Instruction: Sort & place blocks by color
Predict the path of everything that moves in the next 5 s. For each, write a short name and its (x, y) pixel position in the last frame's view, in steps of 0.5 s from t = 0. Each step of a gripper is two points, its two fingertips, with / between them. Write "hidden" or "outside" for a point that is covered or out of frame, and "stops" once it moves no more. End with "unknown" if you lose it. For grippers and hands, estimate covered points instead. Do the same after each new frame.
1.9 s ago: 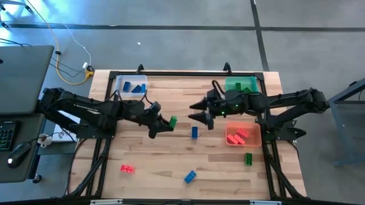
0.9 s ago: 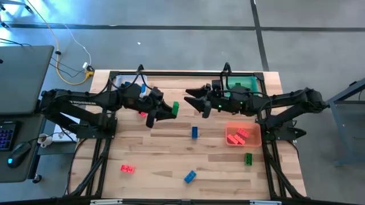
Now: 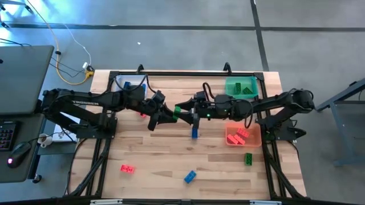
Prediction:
green block: (177, 113) (177, 112) (177, 113) (183, 112) (196, 103) hidden hidden hidden hidden hidden hidden
robot's left gripper: (177, 117)/(177, 120) (177, 117)/(177, 120) (178, 114)/(177, 119) (172, 107)/(174, 114) (170, 97)/(173, 103) (159, 91)/(165, 96) (151, 88)/(159, 90) (151, 89)/(159, 91) (145, 94)/(154, 95) (137, 102)/(147, 101) (135, 100)/(145, 97)
robot's right gripper: (174, 113)/(175, 106) (174, 113)/(174, 109) (174, 114)/(175, 111) (179, 112)/(180, 110) (193, 103)/(196, 101) (211, 91)/(214, 90) (232, 82)/(236, 81) (244, 83)/(248, 83) (243, 84)/(247, 83) (242, 84)/(249, 83) (240, 82)/(247, 80)

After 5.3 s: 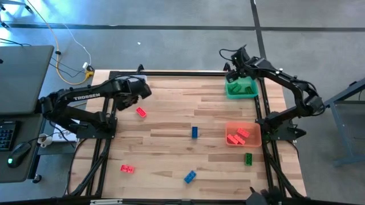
red block: (141, 112) (141, 112) (141, 113) (141, 114) hidden hidden hidden (175, 122) (174, 124) (177, 117) (179, 115)
robot's left gripper: (134, 102)/(143, 97) (138, 110)/(146, 105) (138, 114)/(146, 108) (138, 118)/(145, 112) (138, 115)/(144, 112) (144, 110)/(147, 110) (170, 115)/(172, 116) (175, 127)/(174, 128) (173, 129)/(171, 129) (178, 120)/(176, 120) (180, 118)/(177, 119)
robot's right gripper: (234, 74)/(241, 71) (227, 69)/(234, 65) (226, 70)/(232, 66) (226, 70)/(232, 66) (226, 71)/(232, 67) (217, 78)/(223, 74) (202, 89)/(208, 86) (187, 102)/(189, 96) (185, 116)/(183, 108) stops

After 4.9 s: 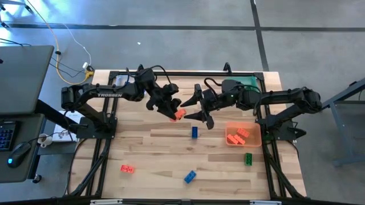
red block: (178, 115) (182, 115) (182, 117) (181, 118) (184, 122) (196, 131) (220, 138) (235, 142) hidden hidden hidden
robot's left gripper: (179, 119)/(177, 119) (184, 120)/(181, 120) (183, 121)/(180, 121) (184, 121)/(180, 121) (185, 123)/(181, 123) (185, 119)/(180, 120) (186, 118)/(183, 120) (187, 117)/(185, 120) (185, 116)/(185, 118) (181, 116)/(182, 121) (174, 119)/(175, 125)
robot's right gripper: (184, 117)/(181, 107) (183, 119)/(180, 109) (182, 119)/(181, 115) (182, 121)/(181, 118) (184, 125)/(183, 122) (192, 134)/(192, 132) (215, 139)/(215, 137) (231, 141)/(232, 139) (243, 136)/(245, 134) (252, 137)/(255, 135) (249, 140)/(254, 137)

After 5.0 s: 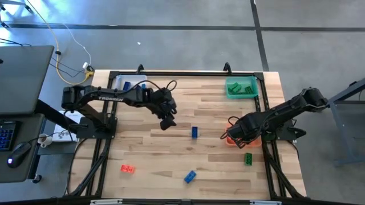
robot's left gripper: (174, 119)/(175, 125) (168, 108)/(170, 115) (162, 100)/(165, 106) (161, 101)/(164, 106) (160, 101)/(164, 106) (160, 100)/(164, 106) (160, 100)/(164, 106) (154, 107)/(158, 112) (149, 123)/(152, 130) (148, 127)/(151, 134) (148, 126)/(151, 133)
robot's right gripper: (249, 140)/(254, 137) (242, 140)/(248, 136) (222, 124)/(228, 119) (206, 121)/(207, 112) (203, 111)/(203, 103) (197, 109)/(196, 100) (192, 130)/(188, 121) (190, 153)/(185, 145) (191, 172)/(186, 165) (193, 179)/(188, 172) (194, 179)/(189, 172)

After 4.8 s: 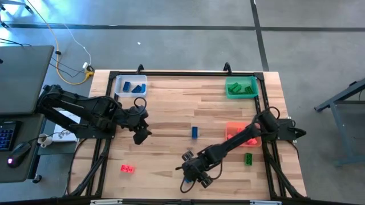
blue block: (190, 177) hidden hidden hidden hidden hidden (194, 83) (183, 87) (175, 88) (170, 83) (166, 79)
robot's left gripper: (148, 126)/(151, 133) (148, 126)/(151, 133) (149, 126)/(151, 133) (149, 126)/(151, 134) (149, 121)/(151, 129) (160, 111)/(162, 120) (169, 98)/(171, 108) (170, 90)/(172, 102) (170, 86)/(171, 97) (169, 81)/(171, 92) (166, 75)/(166, 87)
robot's right gripper: (193, 179)/(188, 172) (194, 178)/(190, 172) (193, 172)/(191, 168) (189, 149)/(187, 145) (187, 127)/(187, 122) (191, 104)/(192, 99) (199, 85)/(200, 79) (193, 89)/(192, 83) (175, 92)/(174, 86) (170, 90)/(169, 84) (170, 85)/(170, 79)

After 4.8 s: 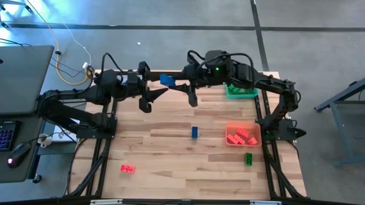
blue block: (167, 80) (165, 78) (163, 76) (158, 74) (152, 74) (147, 74) hidden hidden hidden (132, 84) (131, 84)
robot's left gripper: (168, 77)/(169, 89) (166, 73)/(165, 84) (165, 71)/(165, 81) (165, 74)/(165, 79) (163, 74)/(163, 78) (149, 73)/(151, 76) (140, 79)/(143, 82) (137, 81)/(140, 83) (134, 79)/(139, 83) (132, 81)/(138, 85) (137, 79)/(143, 82)
robot's right gripper: (170, 86)/(170, 80) (165, 88)/(166, 83) (164, 83)/(164, 78) (164, 83)/(165, 77) (167, 81)/(173, 70) (168, 80)/(174, 69) (168, 78)/(175, 69) (168, 78)/(175, 69) (170, 81)/(177, 73) (171, 84)/(178, 75) (175, 90)/(180, 80)

